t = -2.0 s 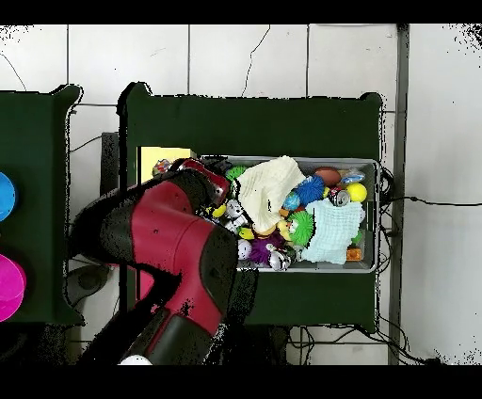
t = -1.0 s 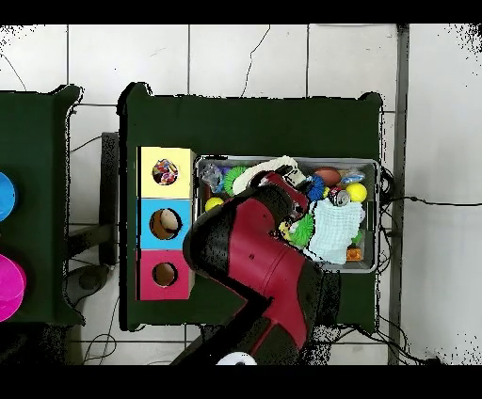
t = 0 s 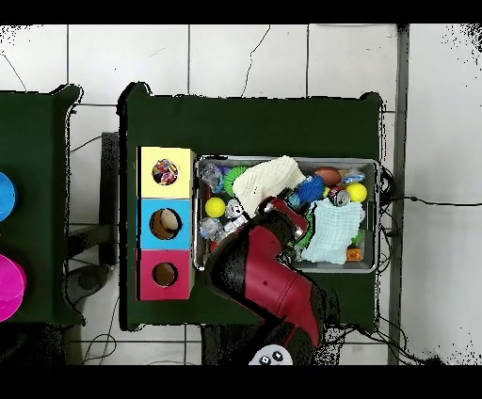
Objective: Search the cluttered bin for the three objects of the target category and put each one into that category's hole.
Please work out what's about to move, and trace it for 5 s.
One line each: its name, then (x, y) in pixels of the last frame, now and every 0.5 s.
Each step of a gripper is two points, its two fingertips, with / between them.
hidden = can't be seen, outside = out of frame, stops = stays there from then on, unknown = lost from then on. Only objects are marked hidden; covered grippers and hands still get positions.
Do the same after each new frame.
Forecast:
light blue cloth: (332, 230) (332, 230) (332, 230) (332, 230) (332, 230) (332, 230) (331, 230) (324, 229) (297, 229) (266, 225) (263, 217)
green spiky ball: (303, 227) (303, 227) (303, 227) (303, 227) (303, 227) (301, 225) (299, 224) (295, 225) (270, 227) (242, 225) (243, 216)
crushed red can: hidden hidden hidden hidden (282, 257) (282, 257) (282, 257) (278, 257) (273, 256) hidden hidden
gripper: (297, 191)/(311, 201) (295, 206)/(308, 216) (296, 213)/(309, 224) (306, 210)/(319, 220) (321, 221)/(333, 231) (315, 229)/(327, 237) (313, 230)/(320, 235) (314, 230)/(314, 230) (282, 233)/(282, 233) (252, 235)/(252, 235) (258, 219)/(258, 219)

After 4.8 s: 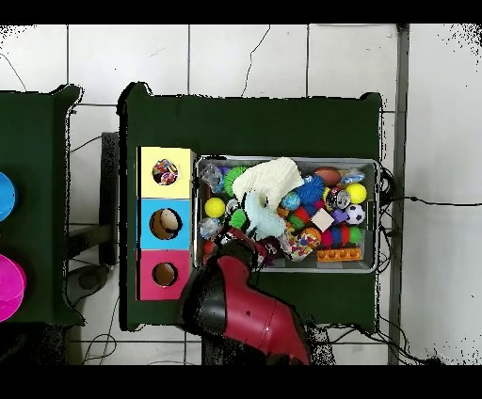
multicoloured plastic wrapper: (300, 244) (300, 244) (300, 244) (300, 244) (300, 244) (300, 244) (300, 244) (296, 244) (290, 244) (287, 244) (278, 243)
green spiky ball: (241, 220) (246, 211) stops
gripper: (254, 225)/(254, 225) (253, 204)/(266, 213) (252, 190)/(266, 199) (247, 196)/(262, 206) (267, 211)/(281, 220) (291, 211)/(304, 221) (303, 218)/(315, 227) (299, 229)/(310, 238) (291, 240)/(294, 242) (290, 242)/(290, 242) (271, 238)/(271, 238)

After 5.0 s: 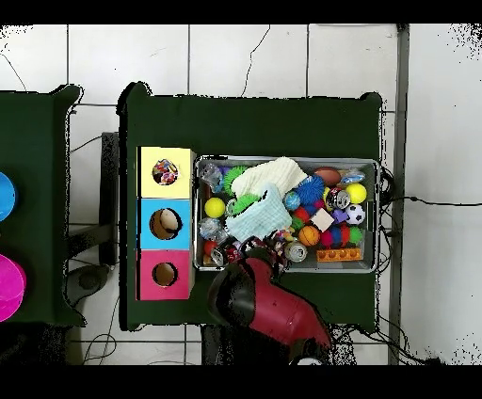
multicoloured plastic wrapper: (277, 242) (256, 231) (245, 211) (226, 184) (208, 162) (198, 158) (189, 161) (182, 162) (185, 159) (187, 158) (183, 160)
gripper: (271, 238)/(271, 238) (257, 229)/(257, 229) (246, 209)/(246, 209) (223, 179)/(223, 179) (205, 156)/(205, 156) (200, 151)/(200, 151) (185, 156)/(185, 156) (177, 156)/(177, 156) (181, 152)/(181, 152) stops

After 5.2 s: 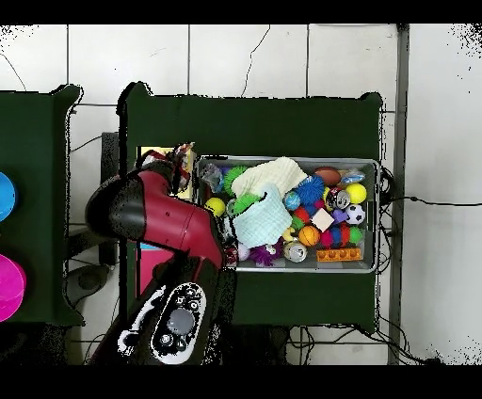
multicoloured plastic wrapper: (182, 160) (169, 159) (165, 165) (166, 171) stops
gripper: (178, 155)/(178, 155) (164, 161)/(164, 161) (163, 177)/(163, 177) (166, 179)/(166, 179) (177, 170)/(177, 170) (174, 169)/(174, 169) (180, 162)/(180, 162) (180, 160)/(180, 160) (176, 172)/(176, 172) (171, 173)/(173, 175) (173, 165)/(185, 176)

